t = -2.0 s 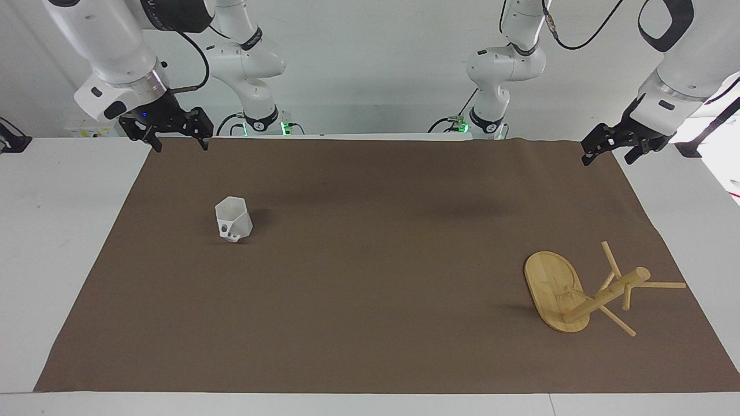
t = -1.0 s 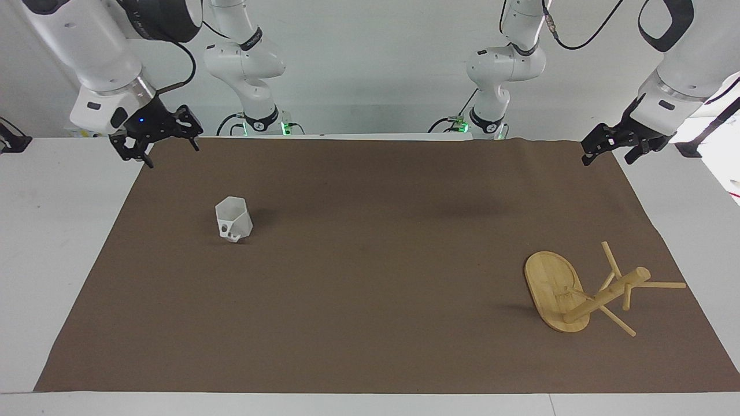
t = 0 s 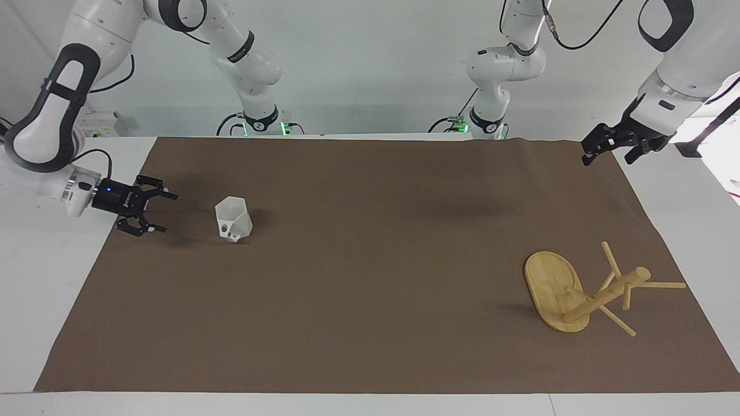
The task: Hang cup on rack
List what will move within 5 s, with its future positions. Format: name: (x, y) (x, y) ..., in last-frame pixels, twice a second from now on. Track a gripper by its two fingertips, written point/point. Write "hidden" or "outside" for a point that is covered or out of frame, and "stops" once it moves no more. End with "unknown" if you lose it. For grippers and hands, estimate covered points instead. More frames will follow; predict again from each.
white faceted cup: (234, 218) (234, 218) (234, 218) (234, 218) (235, 217) (236, 217) (236, 217) (241, 216) (297, 217) (372, 207) (400, 200)
robot's left gripper: (588, 161)/(628, 160) (588, 161)/(628, 160) (588, 161)/(628, 160) (588, 161)/(628, 160) (588, 161)/(628, 160) (588, 161)/(628, 160) (588, 161)/(628, 160) (586, 161)/(626, 159) (569, 166)/(607, 160) (476, 176)/(511, 167) (441, 183)/(473, 172)
robot's right gripper: (167, 229)/(177, 200) (207, 231)/(215, 205) (219, 229)/(227, 203) (228, 231)/(236, 205) (232, 229)/(240, 203) (237, 231)/(245, 206) (241, 231)/(248, 206) (251, 229)/(256, 209) (309, 230)/(310, 209) (384, 221)/(383, 198) (410, 214)/(409, 192)

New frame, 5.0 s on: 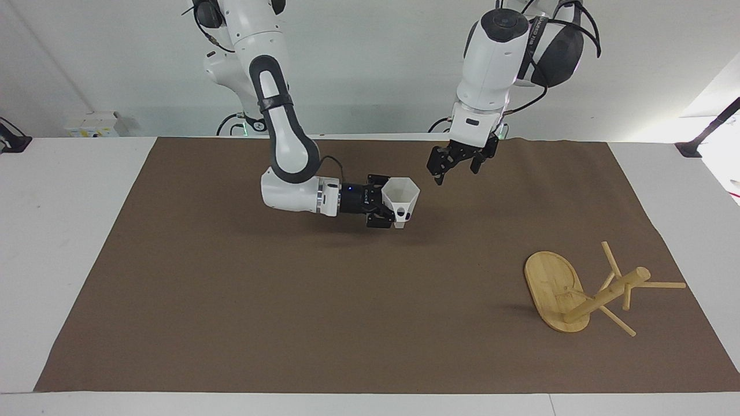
white faceted cup: (400, 200) (408, 201) (411, 200) (412, 200) (412, 205) (414, 222) (431, 241) (492, 256) (521, 275) (538, 286) (554, 293)
robot's left gripper: (441, 183)/(473, 172) (425, 193)/(456, 180) (419, 191)/(444, 181) (425, 192)/(426, 192) (424, 193)/(425, 193) (423, 219)/(424, 219) (439, 230)/(440, 230) (500, 243)/(500, 243) (525, 262)/(525, 262) (540, 272)/(540, 272) (554, 276)/(554, 276)
robot's right gripper: (410, 214)/(409, 192) (417, 217)/(417, 194) (420, 215)/(420, 192) (420, 215)/(420, 192) (413, 220)/(414, 192) (327, 244)/(328, 215) (250, 228)/(252, 198) (205, 205)/(224, 172) (161, 164)/(201, 147) (146, 141)/(187, 140) (132, 136)/(171, 139)

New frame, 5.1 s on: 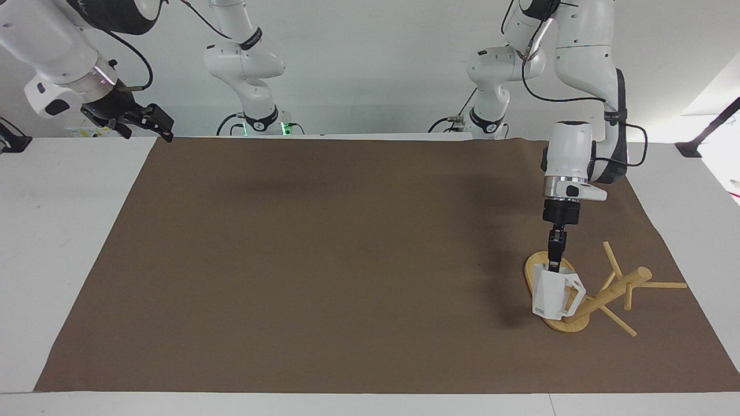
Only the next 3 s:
white faceted cup: (556, 294) (569, 298) stops
robot's left gripper: (555, 277)/(555, 277) (568, 281)/(568, 279) (584, 269)/(582, 252) (572, 256)/(574, 236) (550, 253)/(553, 232) (535, 243)/(544, 222) (565, 202)/(586, 184)

